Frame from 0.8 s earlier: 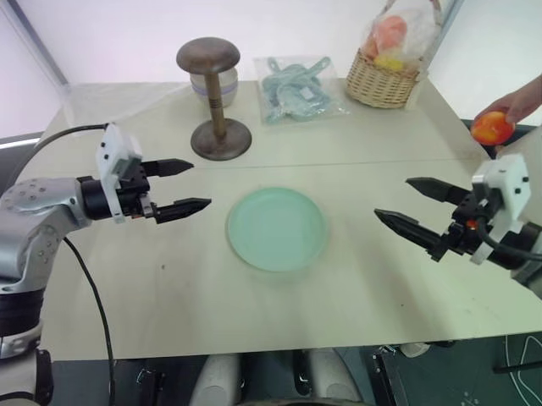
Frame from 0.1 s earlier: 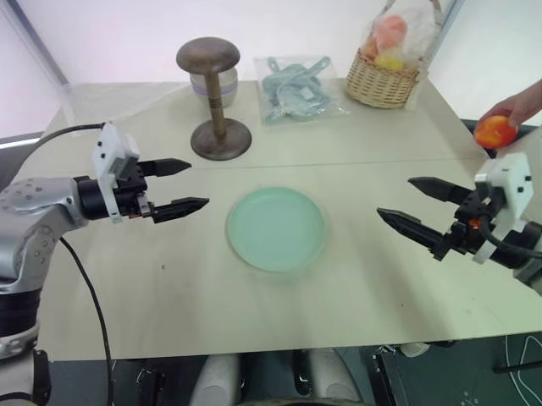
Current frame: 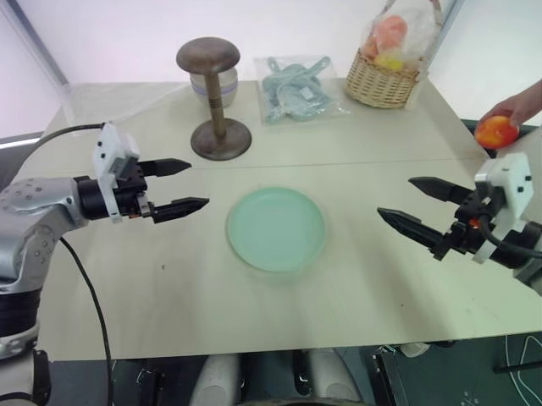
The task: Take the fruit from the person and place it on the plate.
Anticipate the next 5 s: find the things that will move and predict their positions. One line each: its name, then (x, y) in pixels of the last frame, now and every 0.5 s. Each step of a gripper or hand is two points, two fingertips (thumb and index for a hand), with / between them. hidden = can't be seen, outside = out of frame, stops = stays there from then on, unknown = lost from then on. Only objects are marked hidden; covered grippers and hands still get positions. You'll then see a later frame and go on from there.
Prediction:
red-yellow apple: (496, 133) (354, 73) (211, 13) (157, 28) (152, 40) (147, 50) (147, 63) (149, 77) (149, 80) (175, 121) (212, 174)
left gripper: (191, 165)/(210, 200) (193, 165)/(211, 200) (194, 166)/(212, 200) (157, 137)/(188, 169) (93, 88)/(145, 116) (100, 68)/(153, 93) (121, 60)/(172, 86) (127, 59)/(181, 85) (129, 63)/(180, 86) (164, 107)/(200, 131) (209, 158)/(231, 189)
right gripper: (408, 180)/(377, 209) (412, 172)/(378, 195) (416, 165)/(378, 180) (405, 165)/(369, 180) (388, 166)/(355, 184) (360, 156)/(332, 182) (340, 148)/(315, 181) (340, 145)/(314, 177) (346, 146)/(319, 176) (350, 149)/(322, 179) (353, 163)/(325, 193)
human hand: (513, 126)/(478, 124) outside outside (151, 7)/(180, 18) (145, 18)/(173, 27) (141, 30)/(168, 38) (140, 45)/(166, 52) (142, 60)/(167, 65) (141, 45)/(164, 63) (335, 88)/(346, 102) (494, 140)/(497, 148)

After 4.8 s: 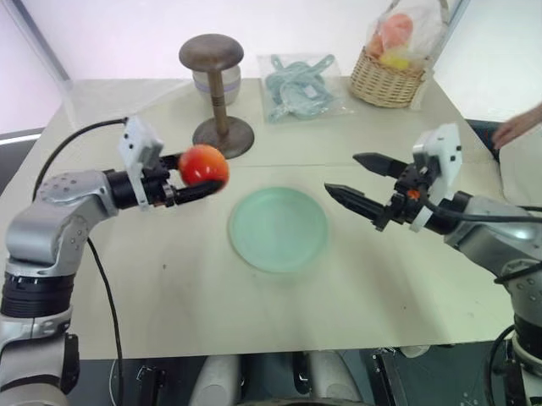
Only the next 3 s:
red-yellow apple: (203, 168) (224, 182) (246, 196) (264, 208) (270, 224) (276, 239) (279, 249)
left gripper: (200, 153)/(224, 183) (224, 166)/(241, 197) (248, 179)/(259, 212) (269, 189)/(274, 226) (245, 184)/(247, 220) (220, 178)/(221, 215) (202, 173)/(203, 210)
right gripper: (352, 156)/(324, 184) (355, 174)/(328, 205) (358, 192)/(333, 225) (360, 205)/(335, 239) (361, 206)/(337, 241) stops
human hand: (494, 139)/(496, 147) (496, 142)/(498, 150) (497, 145)/(501, 152) (499, 147)/(502, 154) (500, 149)/(504, 156) (502, 150)/(505, 157) (504, 151)/(507, 158)

